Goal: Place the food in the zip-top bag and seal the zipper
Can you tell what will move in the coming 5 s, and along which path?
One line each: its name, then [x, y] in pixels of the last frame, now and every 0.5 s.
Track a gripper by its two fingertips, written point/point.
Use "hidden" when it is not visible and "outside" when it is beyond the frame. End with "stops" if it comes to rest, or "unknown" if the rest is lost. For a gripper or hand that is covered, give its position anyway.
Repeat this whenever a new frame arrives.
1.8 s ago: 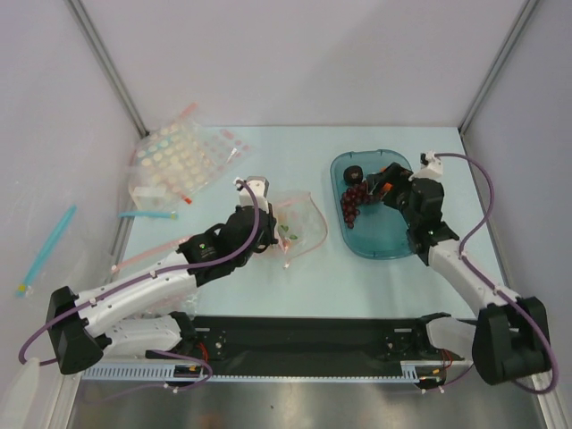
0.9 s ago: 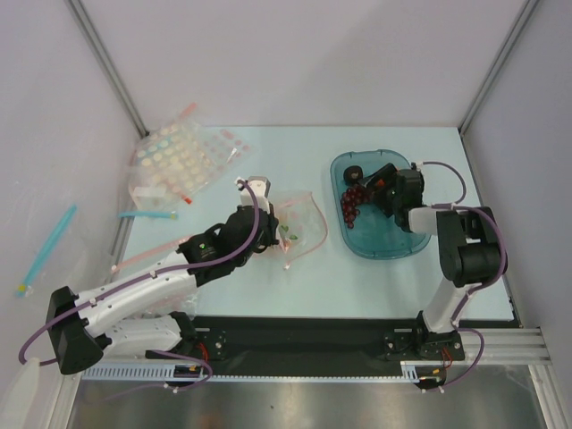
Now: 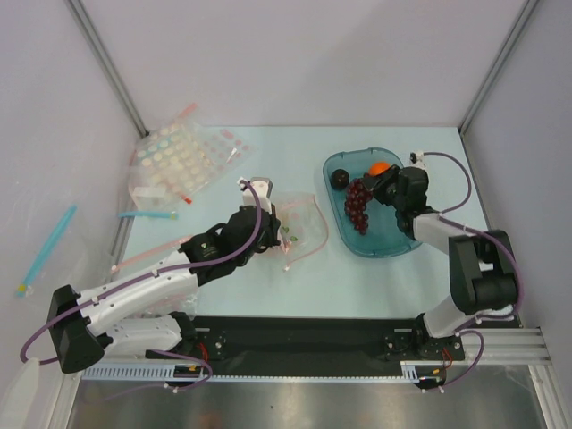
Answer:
clear zip-top bag with pink zipper: [290, 229] [290, 229] [290, 229] [291, 232] [290, 232] [285, 230] [283, 235] stops
bunch of red grapes: [357, 204] [343, 178] [324, 196] [303, 211] [308, 219] [308, 215] [303, 233] [299, 244] stops
dark round fruit: [340, 179] hidden [340, 179] [340, 179] [340, 179] [340, 179] [340, 179] [340, 179] [340, 179] [340, 176] [343, 167]
robot's left gripper: [278, 221]/[278, 221] [278, 221]/[278, 221] [282, 223]/[282, 223] [289, 225]/[289, 225] [288, 217]/[288, 217] [293, 201]/[293, 201] [285, 210]/[285, 210] [272, 204]/[272, 204] stops
robot's right gripper: [364, 180]/[367, 183] [352, 163]/[355, 163] [326, 183]/[329, 181] [306, 196]/[309, 193] [305, 210]/[308, 206] [304, 208]/[311, 200] [299, 212]/[316, 195] [345, 179]/[366, 182] [350, 179]/[371, 189] [338, 167]/[358, 179] [334, 177]/[346, 186]

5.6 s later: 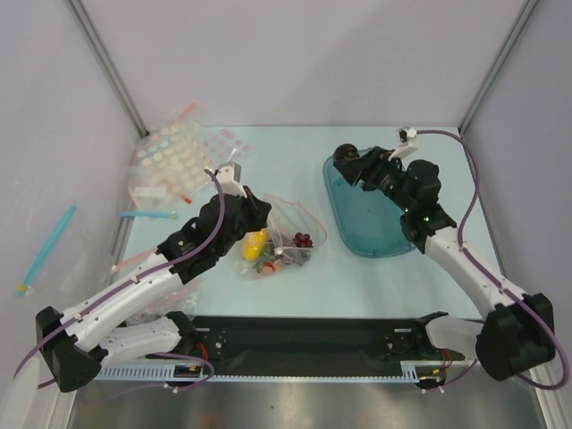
dark round fruit: [346, 156] [298, 193] [283, 216] [299, 228] [302, 230] [302, 231] [300, 232] [300, 233] [300, 234] hidden hidden
orange: hidden [375, 171] [375, 171] [375, 171] [375, 171] hidden [374, 168] hidden [316, 184] [290, 213] [281, 217]
robot's right gripper: [336, 163]/[348, 164] [292, 208]/[302, 192] [278, 228]/[292, 206] [296, 199]/[320, 184] [354, 170]/[379, 180] [360, 160]/[385, 172] [370, 168]/[390, 178] [357, 167]/[376, 174] [302, 206]/[320, 196] [284, 224]/[300, 208] [271, 229]/[293, 210]

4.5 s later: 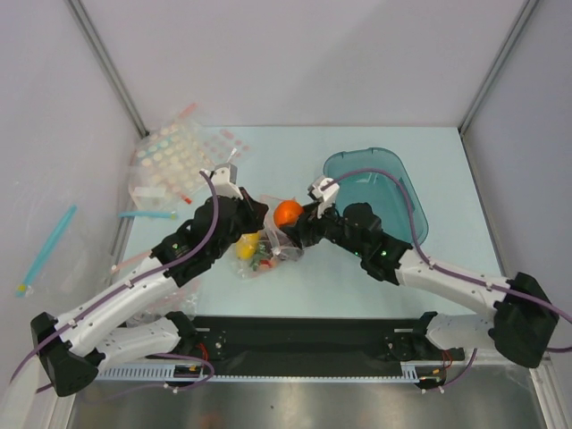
clear zip-top bag with pink zipper: [273, 238] [270, 239] [273, 238] [272, 238] [270, 238] [281, 231] [300, 220] [299, 218] stops
orange: [289, 214] [281, 217] [281, 220] [277, 220] [275, 220] [283, 219] [296, 215] stops
robot's left gripper: [266, 206]/[266, 206] [269, 208]/[269, 208] [263, 206]/[263, 206] [256, 206]/[256, 206] [254, 206]/[254, 206] [264, 205]/[264, 205] [280, 214]/[280, 214] [279, 213]/[279, 213] [273, 209]/[273, 209] stops
robot's right gripper: [282, 225]/[299, 209] [271, 229]/[293, 210] [291, 210]/[313, 198] [309, 215]/[328, 208] [309, 225]/[319, 222] [306, 205]/[306, 205] [287, 207]/[287, 207] [288, 213]/[308, 200] [300, 236]/[320, 215] [303, 232]/[323, 213] [304, 222]/[325, 206]

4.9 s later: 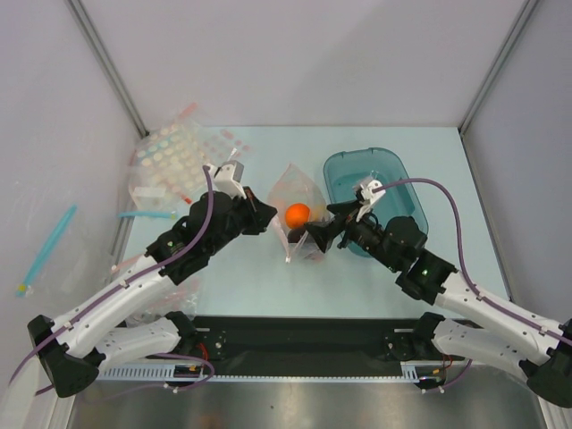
clear zip-top bag with pink zipper: [299, 215] [305, 215] [319, 210] [323, 211] [323, 211] [322, 212] [317, 221] [315, 239] [326, 257] stops
bunch of red grapes: [311, 245] [313, 243] [316, 240] [316, 240] [316, 240] [315, 239] [306, 248] [298, 261] [295, 263] stops
dark round fruit: [298, 234] [304, 233] [317, 224] [320, 224] [320, 224] [320, 224] hidden hidden hidden hidden hidden
orange: [298, 216] [300, 216] [308, 213] [310, 211] [310, 211] [313, 213] [320, 218] [321, 236] [330, 250] stops
robot's left gripper: [275, 209]/[275, 209] [283, 212]/[296, 215] [294, 217]/[317, 237] [299, 237]/[320, 265] [312, 243]/[325, 260] [320, 239]/[328, 249] [307, 236]/[307, 236] [292, 249]/[292, 249] [299, 273]/[299, 273] stops
robot's right gripper: [304, 223]/[326, 206] [309, 214]/[309, 214] [338, 200]/[338, 200] [344, 199]/[344, 199] [344, 199]/[344, 199] [344, 199]/[344, 199] [342, 199]/[350, 199] [324, 238]/[336, 216] [305, 280]/[307, 252] [300, 289]/[299, 269] [295, 289]/[295, 273]

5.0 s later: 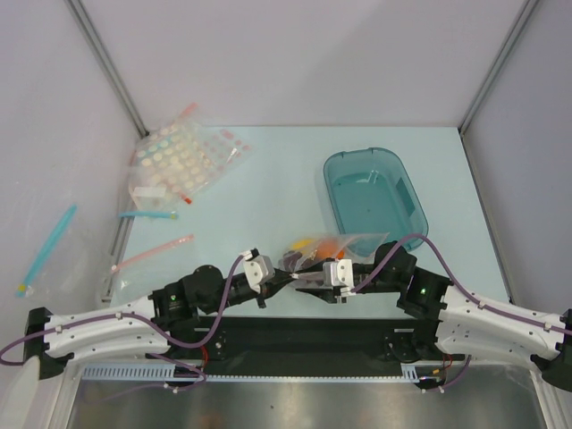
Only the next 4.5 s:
clear zip-top bag with pink zipper: [325, 259] [325, 261] [324, 257] [297, 259] [279, 258] [278, 253] [285, 249] [303, 241] [324, 241] [326, 242]
bunch of red grapes: [293, 263] [293, 264] [293, 261] [279, 255] [263, 256] [261, 256] [268, 255] [282, 253] [301, 256] [302, 257]
dark round fruit: hidden hidden hidden [289, 267] [279, 266] [280, 261] [287, 257] [299, 252] [322, 251] [322, 254]
orange: [330, 251] [330, 253] [329, 250] [316, 262] [302, 265] [301, 259] [309, 250] [317, 242] [330, 235] [330, 237]
robot's left gripper: [297, 275]/[297, 275] [299, 277]/[299, 277] [293, 272]/[293, 272] [264, 255]/[264, 255] [223, 240]/[223, 240] [220, 239]/[220, 239] [210, 232]/[210, 232] [228, 220]/[243, 222] [208, 215]/[241, 211] [212, 217]/[244, 215]
robot's right gripper: [295, 289]/[295, 274] [294, 281]/[294, 277] [294, 273]/[294, 273] [298, 264]/[298, 264] [312, 246]/[312, 246] [327, 233]/[327, 233] [330, 231]/[330, 231] [342, 209]/[342, 209] [375, 193]/[392, 197] [401, 181]/[423, 193]

